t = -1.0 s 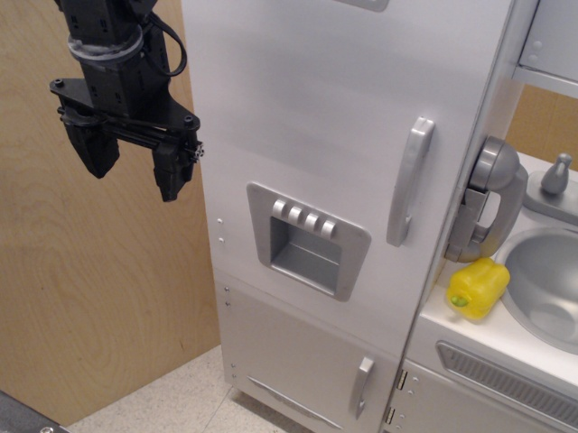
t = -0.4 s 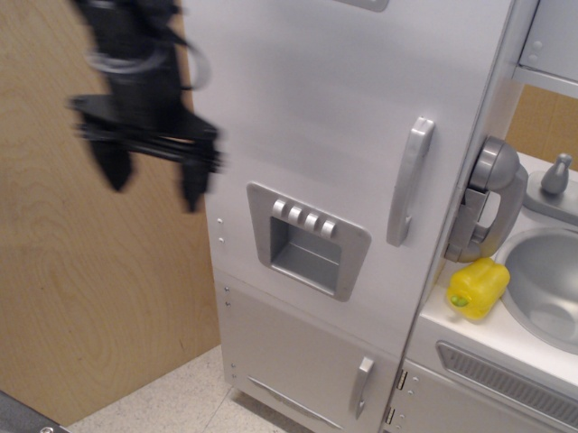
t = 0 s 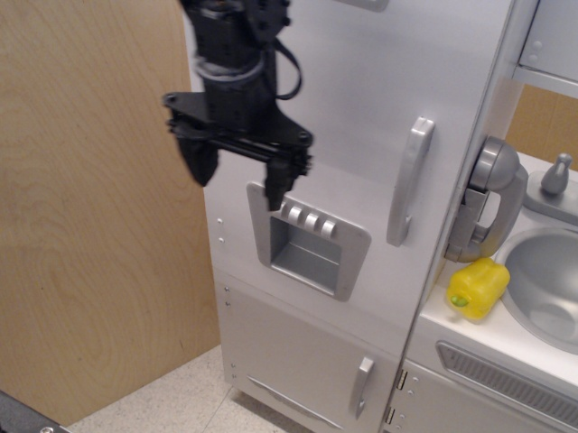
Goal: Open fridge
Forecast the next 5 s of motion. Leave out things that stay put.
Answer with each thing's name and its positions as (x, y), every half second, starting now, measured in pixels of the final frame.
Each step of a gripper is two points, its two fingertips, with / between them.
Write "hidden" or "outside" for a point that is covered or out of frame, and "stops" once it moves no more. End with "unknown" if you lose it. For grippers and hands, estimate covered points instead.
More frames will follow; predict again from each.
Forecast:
white fridge door with ice dispenser: (334, 155) (334, 155) (334, 155) (334, 155) (334, 155) (324, 161) (309, 170) stops
black robot gripper: (203, 186)/(274, 210) (293, 181)/(362, 208) (335, 180)/(404, 207) (359, 185)/(410, 204) (386, 195)/(412, 202) (360, 214)/(384, 222) (321, 237)/(344, 245) (269, 236)/(335, 271) (330, 268)/(396, 322) (405, 277)/(468, 337) (434, 253)/(497, 309)

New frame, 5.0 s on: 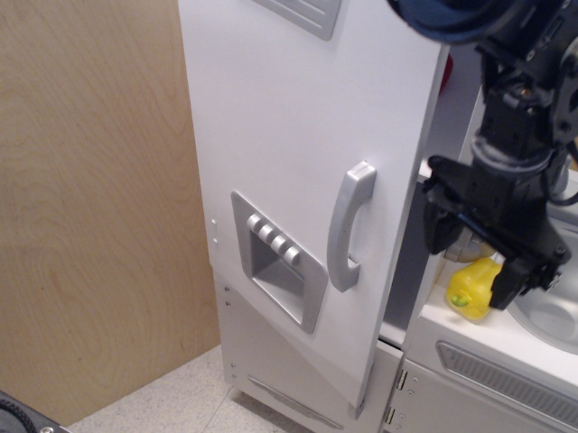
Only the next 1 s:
white fridge door with ice dispenser: (308, 170) (294, 173) (248, 183)
black robot gripper: (434, 253)/(497, 309) (397, 240)/(456, 295) (301, 237)/(362, 295)

